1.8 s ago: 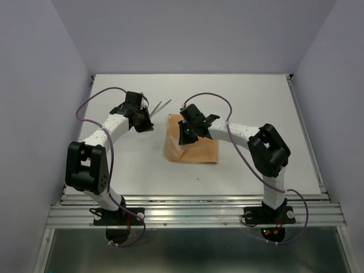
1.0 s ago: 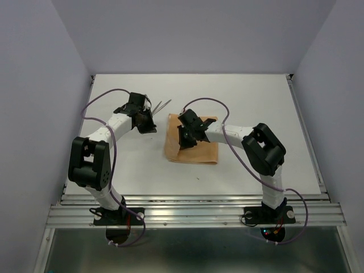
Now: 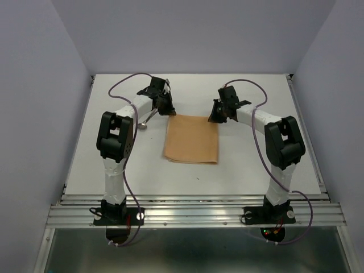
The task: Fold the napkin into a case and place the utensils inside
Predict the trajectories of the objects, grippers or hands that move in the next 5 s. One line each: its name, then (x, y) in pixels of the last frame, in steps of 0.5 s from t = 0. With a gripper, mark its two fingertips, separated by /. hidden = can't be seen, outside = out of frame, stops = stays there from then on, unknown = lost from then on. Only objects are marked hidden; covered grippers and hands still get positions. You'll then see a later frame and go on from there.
peach cloth napkin: (192, 139) (192, 139) (192, 139) (192, 139) (192, 140) (191, 140) (191, 141) (192, 141) (193, 143) (203, 144) (208, 145)
robot's left gripper: (176, 114)/(176, 114) (174, 117)/(174, 117) (174, 117)/(174, 117) (174, 118)/(174, 118) (174, 119)/(174, 119) (174, 119)/(174, 119) (174, 119)/(174, 119) (174, 119)/(174, 119) (174, 122)/(174, 122) (182, 127)/(182, 127) (180, 128)/(180, 128)
robot's right gripper: (209, 120)/(209, 120) (213, 120)/(214, 121) (213, 117)/(213, 118) (214, 120)/(214, 120) (208, 141)/(208, 142) (208, 147)/(208, 147) (213, 162)/(213, 162) (215, 156)/(215, 156) (213, 133)/(213, 133) (222, 129)/(223, 129) (222, 124)/(228, 126)

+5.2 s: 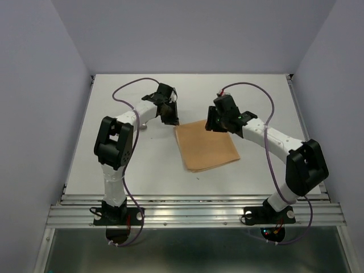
peach cloth napkin: (207, 145) (207, 145) (199, 141) (198, 140) (198, 140) (198, 140) (198, 140) (199, 139) stops
robot's left gripper: (177, 124)/(178, 124) (163, 115)/(164, 115) (158, 115)/(160, 114) (154, 111)/(155, 110) stops
robot's right gripper: (207, 126)/(214, 127) (194, 154)/(200, 153) (179, 143)/(185, 144) (174, 149)/(181, 148) (172, 155)/(180, 153) (171, 154)/(177, 152) (169, 156)/(176, 154) (171, 156)/(173, 155) (173, 153)/(173, 153) (175, 143)/(175, 143) (182, 134)/(182, 134)

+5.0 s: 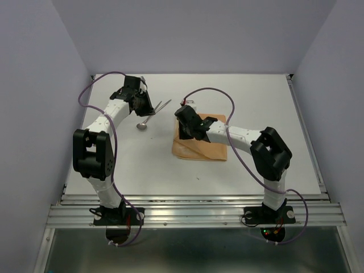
robot's left gripper: (154, 113)/(155, 113) (154, 114)/(155, 113) (154, 114)/(155, 114) (154, 114)/(155, 114) (154, 115)/(155, 114) (154, 115)/(155, 114) (154, 114)/(155, 114) (156, 115)/(156, 114) (173, 108)/(174, 108) (189, 116)/(189, 116) (188, 119)/(188, 119)
robot's right gripper: (182, 134)/(182, 134) (198, 123)/(198, 123) (211, 118)/(211, 118) (215, 117)/(215, 117) (217, 120)/(217, 120) (218, 118)/(218, 118) (219, 117)/(219, 117) (220, 116)/(220, 116) (216, 112)/(225, 115) (218, 138)/(218, 138) (218, 150)/(218, 150)

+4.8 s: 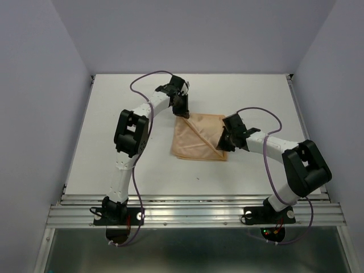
peach cloth napkin: (200, 136) (200, 137) (200, 137) (199, 137) (198, 136) (198, 136) (198, 136) (198, 136) (198, 135) (197, 135) (193, 134)
robot's left gripper: (189, 117)/(189, 117) (188, 119)/(188, 119) (185, 116)/(185, 116) (182, 114)/(182, 114) (181, 114)/(181, 114) (181, 115)/(181, 115) (181, 115)/(181, 115) (181, 103)/(181, 103) (176, 111)/(176, 111) (174, 112)/(174, 112) (170, 111)/(170, 111)
robot's right gripper: (218, 147)/(218, 147) (219, 148)/(219, 148) (217, 140)/(217, 140) (220, 151)/(220, 151) (221, 149)/(221, 149) (220, 153)/(220, 153) (221, 153)/(221, 153) (223, 140)/(223, 140) (219, 146)/(219, 146) (224, 142)/(224, 142) (228, 147)/(228, 147)

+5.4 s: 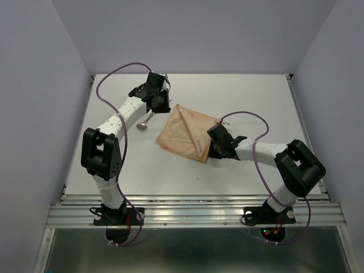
robot's left gripper: (167, 112)/(170, 111) (185, 127)/(197, 130) (201, 151)/(212, 157) (199, 153)/(207, 159) (201, 154)/(206, 156) (204, 151)/(204, 151) (205, 154)/(205, 154) (206, 155)/(206, 155) (204, 152)/(204, 152) stops
robot's right gripper: (209, 154)/(209, 154) (233, 147)/(238, 149) (251, 143)/(257, 148) (249, 143)/(256, 148) (249, 143)/(255, 148) (247, 143)/(254, 147) (226, 140)/(237, 147) (215, 130)/(223, 137) (214, 128)/(219, 133) (214, 128)/(217, 132) (216, 131)/(216, 131)

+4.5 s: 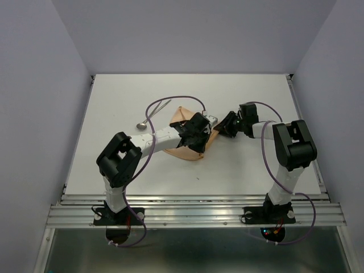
peach cloth napkin: (191, 134) (194, 133) (204, 131) (234, 133) (263, 136) (274, 141) (250, 146) (240, 137) (258, 135) (264, 144) (237, 149)
robot's left gripper: (204, 151)/(204, 151) (204, 151)/(204, 151) (210, 138)/(210, 138) (231, 126)/(231, 126) (268, 147)/(268, 147) (279, 151)/(279, 151) (239, 146)/(239, 146) (233, 138)/(233, 138) (271, 146)/(271, 146) (249, 144)/(249, 144) (213, 152)/(213, 152)
robot's right gripper: (214, 128)/(217, 132) (216, 131)/(216, 131) (223, 111)/(223, 111) (245, 100)/(245, 100) (278, 111)/(278, 111) (287, 110)/(287, 110) (245, 114)/(245, 114) (236, 106)/(236, 106) (278, 109)/(278, 109) (256, 108)/(256, 108) (211, 125)/(211, 125)

